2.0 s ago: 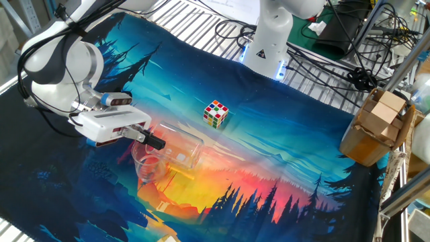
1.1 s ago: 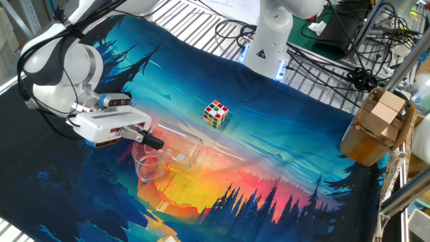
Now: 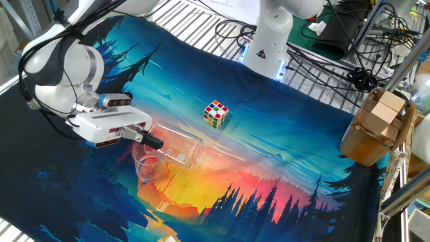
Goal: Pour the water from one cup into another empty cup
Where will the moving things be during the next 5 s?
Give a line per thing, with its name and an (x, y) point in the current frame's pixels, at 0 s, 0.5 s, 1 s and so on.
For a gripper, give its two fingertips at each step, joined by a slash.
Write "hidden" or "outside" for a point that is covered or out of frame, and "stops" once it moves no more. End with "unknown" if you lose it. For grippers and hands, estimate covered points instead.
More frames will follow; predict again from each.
clear glass cup with white label: (175, 145) (176, 145) (177, 145) (180, 145) (186, 142) (191, 140) (196, 138) (200, 138) (202, 138) (202, 142) (204, 149)
gripper: (163, 147)/(162, 147) (163, 147)/(163, 148) (165, 147)/(164, 147) (170, 146)/(170, 146) (178, 144)/(178, 144) (186, 141)/(186, 141) (194, 139)/(194, 139) (201, 139)/(201, 139) (207, 142)/(207, 142) (209, 146)/(209, 146) (210, 155)/(210, 155)

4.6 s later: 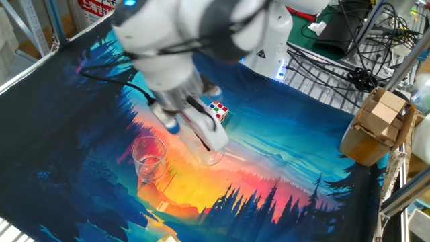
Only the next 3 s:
clear glass cup with white label: (202, 143) (204, 150) (201, 160) (199, 168) (196, 174) (194, 179) (192, 184)
gripper: (209, 146)/(209, 147) (210, 155)/(210, 155) (207, 166)/(208, 166) (205, 173)/(206, 174) (204, 178)/(205, 179) (203, 183)/(203, 184) (201, 188)/(201, 188)

